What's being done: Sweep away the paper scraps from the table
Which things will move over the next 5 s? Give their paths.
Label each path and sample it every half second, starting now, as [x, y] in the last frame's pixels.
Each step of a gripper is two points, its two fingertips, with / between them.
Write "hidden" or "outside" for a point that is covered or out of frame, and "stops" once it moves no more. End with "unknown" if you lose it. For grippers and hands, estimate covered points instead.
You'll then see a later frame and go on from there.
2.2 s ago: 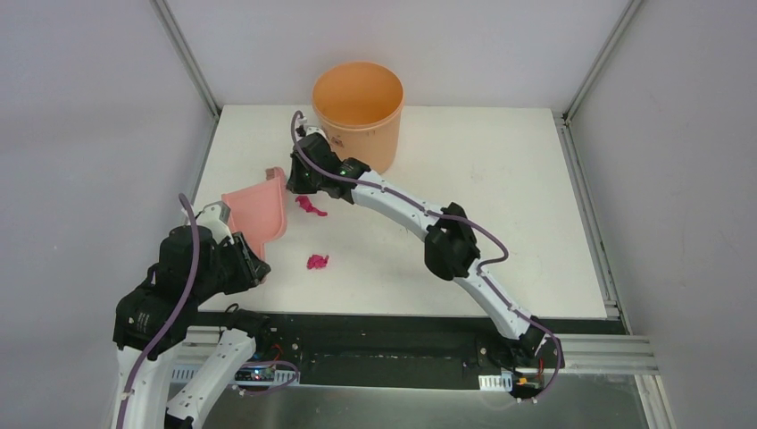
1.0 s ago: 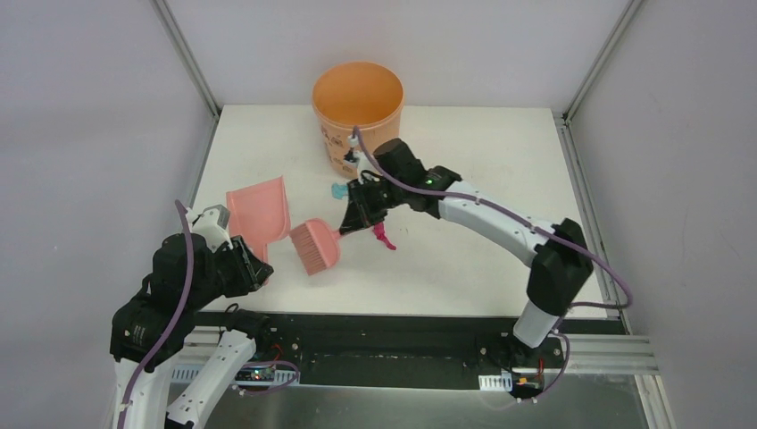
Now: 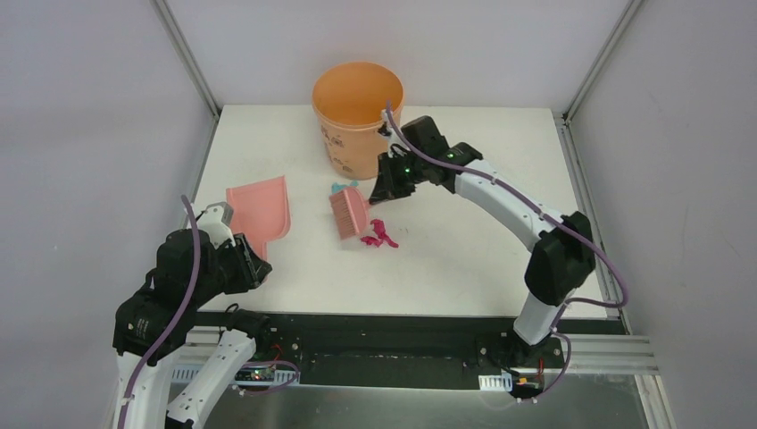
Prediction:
pink dustpan: [259, 211] [262, 208] [291, 219] [332, 248] [351, 272] [367, 270] [376, 259] [377, 260] [375, 284] [375, 306] [380, 293]
pink hand brush: [351, 212] [350, 207] [400, 211] [440, 203] [450, 210] [412, 237] [403, 213] [411, 199] [423, 220] [432, 243] [413, 234]
long magenta paper scrap: [383, 233] [383, 233] [402, 242] [414, 248] [414, 248] [393, 266] [392, 271] [403, 278] [407, 279] [411, 281] [398, 287]
robot's left gripper: [260, 264]/[269, 263] [260, 259]/[269, 258] [283, 264]/[291, 264] [311, 272]/[318, 275] [319, 290]/[325, 296] [331, 287]/[337, 293] [345, 277]/[351, 282] [336, 264]/[343, 269] [321, 287]/[327, 293] [329, 314]/[334, 322] [341, 302]/[346, 309]
robot's right gripper: [372, 201]/[373, 201] [360, 197]/[361, 197] [424, 213]/[425, 213] [457, 192]/[458, 192] [468, 204]/[470, 204] [428, 223]/[429, 223] [424, 206]/[425, 206] [437, 183]/[438, 183] [454, 213]/[455, 213] [449, 231]/[450, 231] [435, 231]/[435, 232]

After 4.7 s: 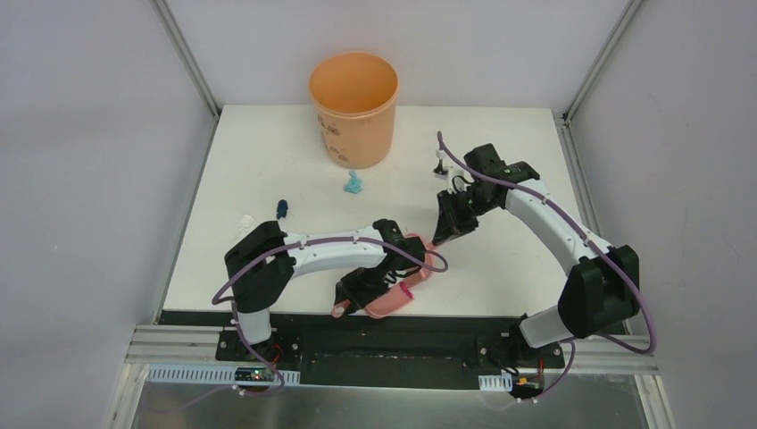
pink dustpan: [383, 297] [378, 289] [357, 287] [340, 292] [344, 297] [371, 301] [392, 304] [396, 305] [399, 306] [389, 309] [392, 307]
pink hand brush: [418, 257] [410, 213] [388, 188] hidden [405, 233] [428, 208] [436, 215] [428, 224] [428, 228] [432, 227] [421, 240]
long magenta paper scrap: [405, 289] [392, 284] [369, 282] [353, 285] [358, 292] [387, 300] [404, 303] stops
light blue paper scrap: [352, 182] [352, 182] [352, 182] hidden [401, 248] [409, 249] [409, 249] [409, 249] [409, 251] [409, 251] hidden
robot's left gripper: [337, 308]/[342, 315] [339, 298]/[344, 305] [322, 309]/[329, 315] [300, 322]/[308, 326] [304, 323]/[312, 328] [332, 318]/[338, 325] [350, 317]/[356, 325] [347, 320]/[353, 329] [353, 320]/[359, 330] [343, 327]/[349, 334] [344, 326]/[349, 333]
robot's right gripper: [435, 242]/[436, 242] [435, 209]/[436, 209] [404, 189]/[405, 188] [364, 182]/[364, 180] [399, 216]/[399, 215] [445, 200]/[446, 199] [436, 213]/[437, 212] [435, 216]/[437, 215] [435, 217]/[436, 216] [440, 216]/[441, 215] [429, 229]/[430, 228]

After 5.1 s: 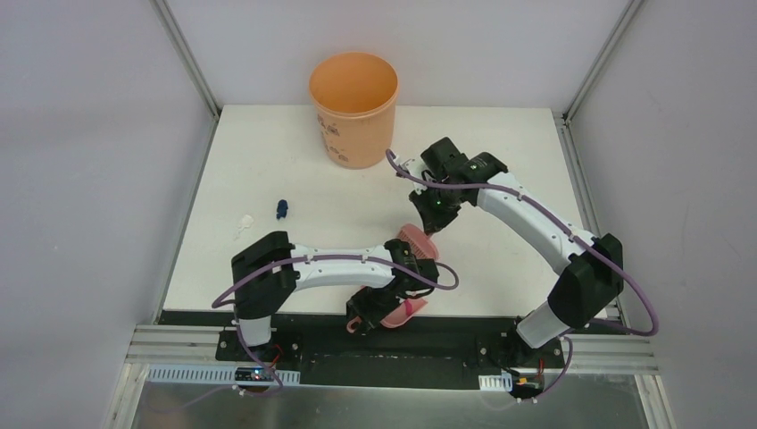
pink dustpan: [394, 307] [395, 293] [393, 280] [392, 252] [387, 237] [389, 213] [408, 160] [399, 120] [391, 89] [386, 72] [364, 62]
pink hand brush: [419, 243] [427, 242] [442, 231] [462, 218] [451, 230] [440, 238] stops
long magenta paper scrap: [408, 306] [406, 297] [402, 291] hidden hidden hidden [422, 171] [407, 137] [395, 104] [385, 90] [358, 78]
light blue paper scrap: hidden hidden [397, 247] [395, 231] [393, 221] [398, 206] [418, 169] [409, 129] [398, 95] [391, 78] hidden
robot's left gripper: [349, 324]/[354, 331] [352, 316]/[357, 323] [348, 308]/[353, 315] [352, 284]/[357, 290] [348, 271]/[354, 277] [353, 252]/[360, 258] [371, 203]/[379, 208] [366, 170]/[373, 174] [372, 136]/[379, 138] [393, 121]/[398, 119] [384, 97]/[383, 91]
robot's right gripper: [427, 231]/[429, 230] [434, 243]/[435, 242] [450, 222]/[451, 221] [487, 208]/[488, 208] [473, 222]/[474, 222] [463, 233]/[464, 233] stops

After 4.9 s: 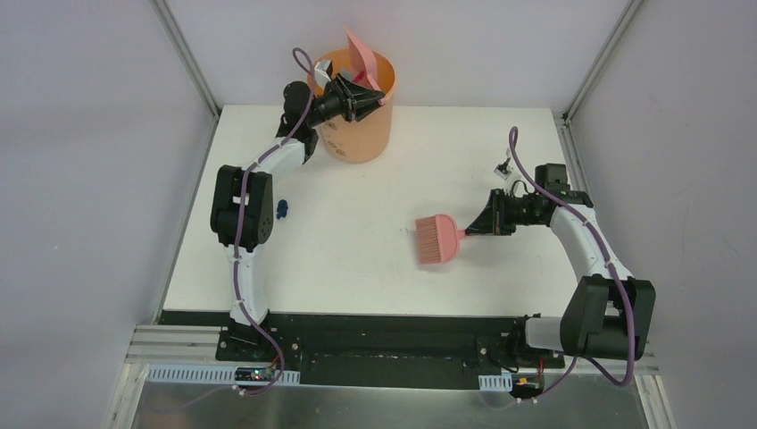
pink dustpan: [364, 63] [364, 59] [369, 67] [365, 66] [346, 103] [301, 160] [243, 177] [209, 184] [201, 185] stops
pink hand brush: [440, 238] [442, 237] [442, 237] [442, 237] [440, 238] [432, 241] [367, 241] [287, 241] [246, 275] [292, 252] [277, 228]
robot's left gripper: [384, 97]/[383, 91] [384, 94]/[382, 88] [385, 104]/[385, 99] [378, 110]/[379, 106] [357, 150]/[361, 147] [303, 213]/[310, 212] [253, 233]/[262, 232] [232, 235]/[241, 233] stops
robot's right gripper: [467, 231]/[468, 231] [468, 230]/[469, 230] [468, 230]/[469, 230] [468, 230]/[469, 230] [468, 230]/[469, 230] [465, 231]/[465, 231] [395, 225]/[395, 225] [303, 218]/[304, 217] [265, 258]/[266, 258] [303, 245]/[305, 246] [290, 202]/[292, 202]

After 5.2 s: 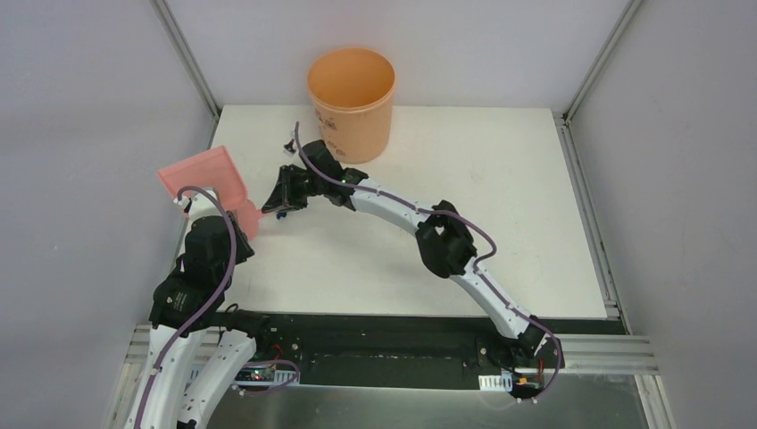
pink dustpan: [205, 185] [214, 181] [214, 181] [216, 181] [222, 179] [227, 178] [230, 178] [235, 178] [267, 184] [303, 198] [307, 213]
pink hand brush: [245, 220] [253, 216] [300, 205] [358, 191] [398, 169] hidden hidden hidden hidden [410, 223] [394, 253]
dark blue paper scrap: [282, 209] [282, 209] hidden [383, 201] [383, 201] [383, 201] [383, 201] [383, 220] [387, 255] [392, 260] hidden
white paper scrap: hidden hidden hidden hidden [380, 193] [380, 193] [380, 193] hidden hidden [398, 250] [402, 250]
robot's left gripper: [232, 236]/[241, 233] [239, 234]/[247, 232] [240, 234]/[248, 232] [242, 233]/[250, 231] [247, 232]/[255, 230] [251, 231]/[259, 229] [250, 231]/[259, 229] [252, 231]/[260, 230] [278, 233]/[286, 233] [300, 246]/[307, 246] [294, 267]/[301, 267]
robot's right gripper: [264, 210]/[265, 211] [271, 210]/[272, 210] [313, 196]/[314, 197] [394, 189]/[395, 190] [419, 160]/[419, 161] [439, 155]/[440, 154] [416, 167]/[416, 165] [392, 196]/[392, 195] [422, 227]/[422, 226] [420, 212]/[421, 211] [407, 232]/[408, 232]

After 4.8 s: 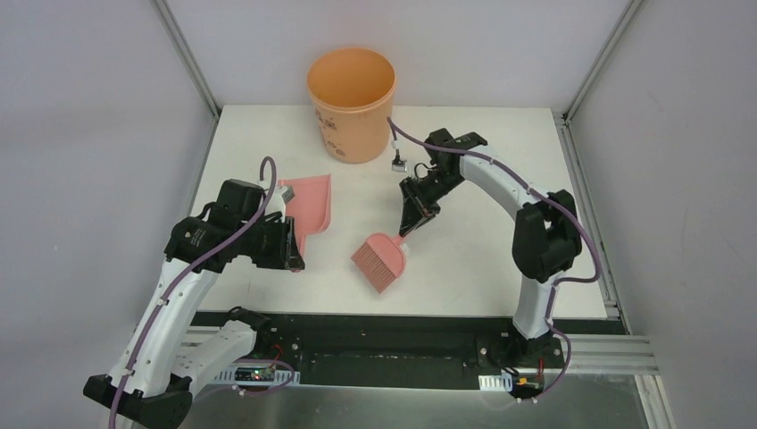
pink dustpan: [303, 207] [312, 220] [358, 227] [393, 255] [400, 266] [405, 266] [406, 268] [408, 259] [413, 227] [431, 171] [435, 134]
pink hand brush: [381, 260] [413, 244] [433, 211] [486, 183] [471, 202] [440, 235] [433, 240] [450, 223] stops
dark blue paper scrap: hidden hidden [428, 242] [428, 242] [425, 247] [419, 256] [413, 264] [415, 255] [418, 225] [427, 182] [432, 154]
white paper scrap: [402, 250] hidden [431, 230] [431, 228] hidden hidden hidden hidden hidden hidden hidden
robot's left gripper: [296, 262]/[303, 262] [295, 271]/[302, 272] [321, 263]/[328, 267] [349, 271]/[354, 277] [356, 277]/[361, 283] [360, 279]/[365, 285] [360, 279]/[364, 286] [361, 275]/[366, 282] [366, 251]/[371, 257] [387, 203]/[393, 208] [399, 170]/[405, 174]
robot's right gripper: [402, 234]/[402, 234] [432, 224]/[433, 224] [455, 195]/[456, 195] [498, 173]/[500, 172] [473, 180]/[475, 180] [444, 205]/[445, 205] [441, 209]/[442, 208] [472, 201]/[473, 201] [485, 215]/[486, 215] [479, 218]/[480, 219] [478, 220]/[479, 220]

